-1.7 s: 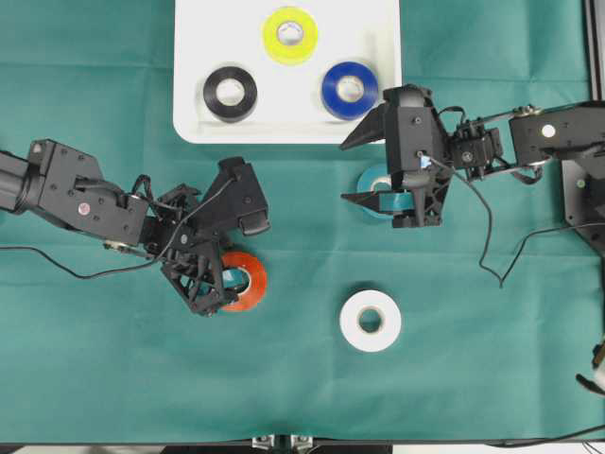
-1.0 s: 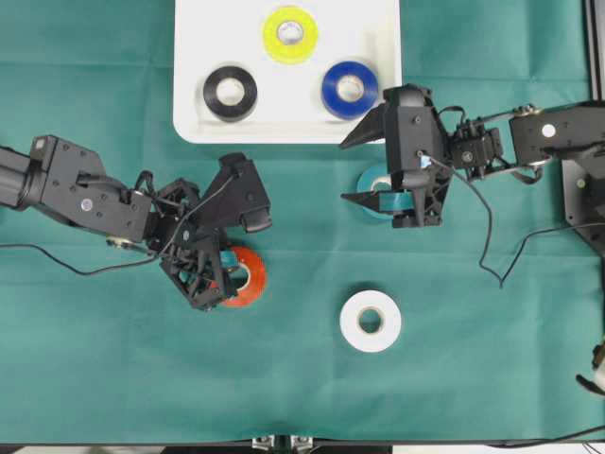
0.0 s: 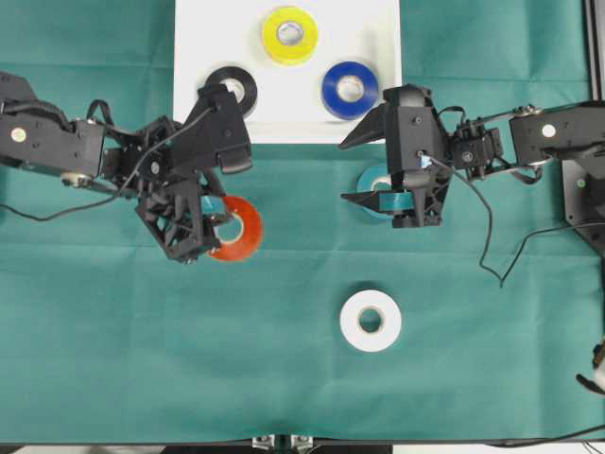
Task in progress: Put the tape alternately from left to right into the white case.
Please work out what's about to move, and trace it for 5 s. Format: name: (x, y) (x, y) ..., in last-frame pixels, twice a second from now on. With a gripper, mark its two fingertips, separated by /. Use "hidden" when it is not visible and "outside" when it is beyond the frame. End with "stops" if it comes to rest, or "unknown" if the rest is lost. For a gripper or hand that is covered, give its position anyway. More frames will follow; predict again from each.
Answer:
red tape roll: (233, 228) (243, 175) (264, 121) (281, 94) (288, 88) stops
robot's left gripper: (227, 207)/(228, 212) (236, 167)/(237, 172) (257, 96)/(259, 101) (279, 68)/(281, 73) (283, 72)/(284, 76) (276, 49)/(293, 94) (262, 46)/(284, 105) (244, 120)/(250, 186) (225, 183)/(218, 251) (225, 192)/(216, 259) (226, 192)/(217, 259)
robot's right gripper: (344, 199)/(345, 145) (343, 200)/(344, 145) (343, 200)/(344, 145) (343, 200)/(344, 145) (342, 200)/(343, 145) (343, 200)/(343, 145) (343, 200)/(343, 145) (343, 200)/(343, 145) (347, 205)/(348, 150) (347, 206)/(348, 152) (354, 238)/(348, 182)

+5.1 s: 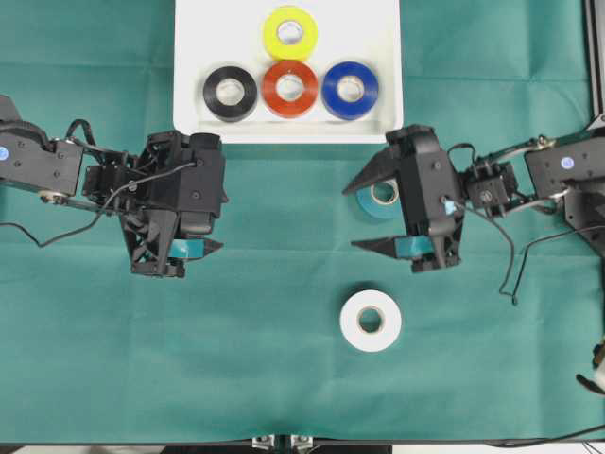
white tape roll: (370, 321) (370, 321) (370, 321) (370, 321) (370, 321) (370, 321) (370, 321) (366, 301) (361, 269) (355, 237) (352, 159)
robot's right gripper: (355, 247)/(349, 190) (369, 290)/(356, 233) (378, 304)/(364, 247) (369, 323)/(358, 269) (369, 324)/(362, 271) (369, 320)/(365, 269) (363, 318)/(360, 269) (358, 304)/(357, 285) (355, 306)/(353, 286) (352, 242)/(353, 221) (349, 143)/(354, 123)

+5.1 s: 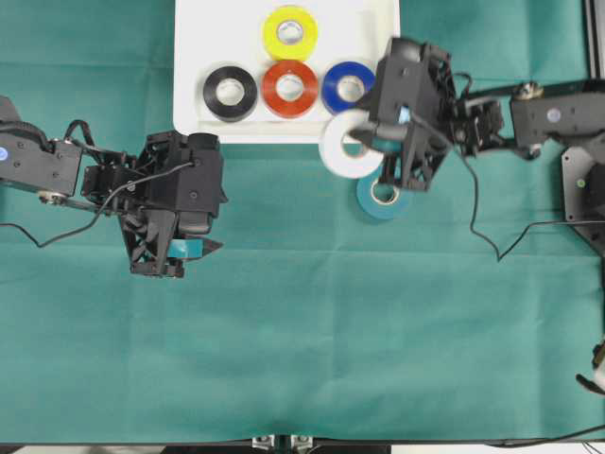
white tape roll: (352, 144) (357, 73) (355, 41) (353, 31) (353, 29) (352, 26) (347, 33) stops
robot's right gripper: (350, 129)/(356, 109) (357, 59)/(365, 40) (355, 24)/(364, 7) (353, 21)/(362, 5) (354, 13)/outside (354, 12)/outside (348, 24)/outside (356, 47)/(377, 1) (381, 107)/(389, 52) (386, 176)/(383, 119) (400, 213)/(392, 159)

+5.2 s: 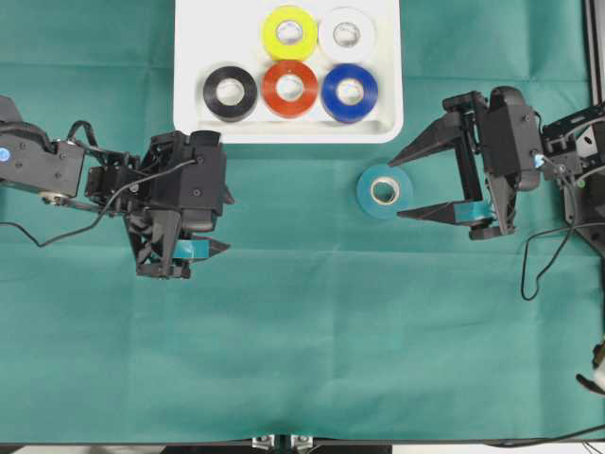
teal tape roll: (384, 191) (384, 191) (384, 191) (384, 191) (384, 191) (384, 191) (383, 191) (381, 191) (379, 191) (375, 191) (368, 189)
robot's left gripper: (233, 193)/(225, 261) (260, 197)/(249, 265) (314, 207)/(276, 262) (353, 195)/(313, 249) (380, 187)/(341, 240) (397, 183)/(356, 231) (396, 187)/(355, 233) (384, 199)/(363, 221) (368, 210)/(365, 213) (367, 210)/(365, 213) (363, 213)/(360, 216)
robot's right gripper: (405, 218)/(396, 163) (413, 216)/(404, 162) (414, 216)/(406, 162) (422, 212)/(416, 157) (457, 204)/(451, 147) (463, 202)/(458, 146) (464, 202)/(458, 146) (464, 203)/(459, 147) (465, 203)/(460, 147) (470, 202)/(465, 146) (470, 202)/(465, 146)

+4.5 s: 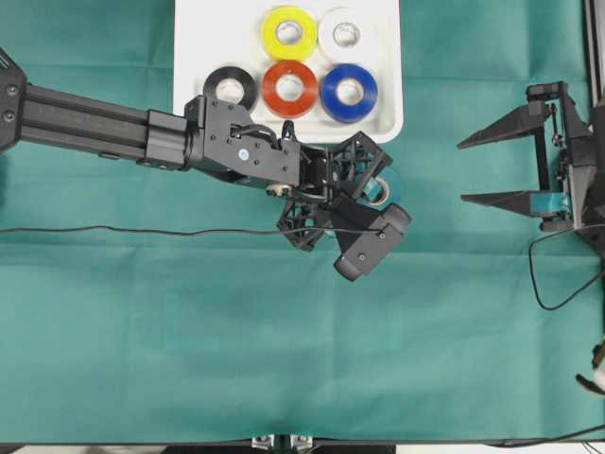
teal tape roll: (375, 191) (368, 189) (360, 186) (343, 169) (287, 93) (242, 38) hidden hidden (232, 31) stops
robot's left gripper: (367, 210)/(365, 213) (363, 213)/(360, 216) (354, 219)/(351, 222) (334, 187)/(331, 191) (289, 117)/(287, 121) (245, 58)/(244, 62) (234, 37)/(234, 41) (236, 25)/(233, 54) (236, 6)/(228, 74) (241, 48)/(229, 116) (245, 113)/(234, 183)

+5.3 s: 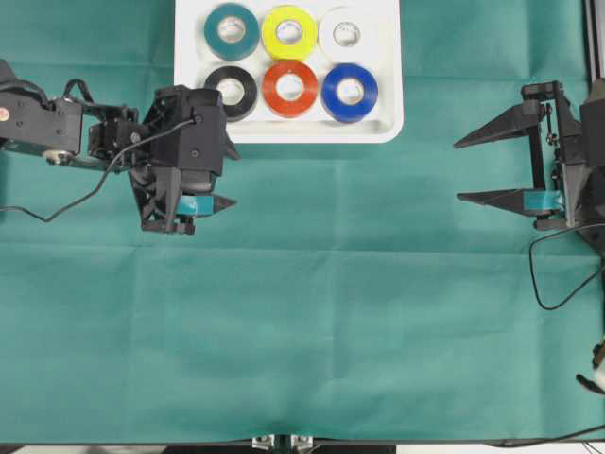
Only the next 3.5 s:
robot's left gripper: (240, 145)/(232, 215) (236, 150)/(231, 219) (231, 148)/(225, 218) (201, 139)/(195, 213) (172, 133)/(164, 208) (144, 130)/(136, 206) (132, 129)/(124, 204) (115, 125)/(107, 202)
robot's right gripper: (466, 201)/(461, 146) (465, 201)/(461, 145) (459, 200)/(455, 145) (458, 198)/(455, 142) (461, 193)/(458, 137) (461, 193)/(458, 137) (461, 192)/(459, 136) (465, 187)/(463, 131)

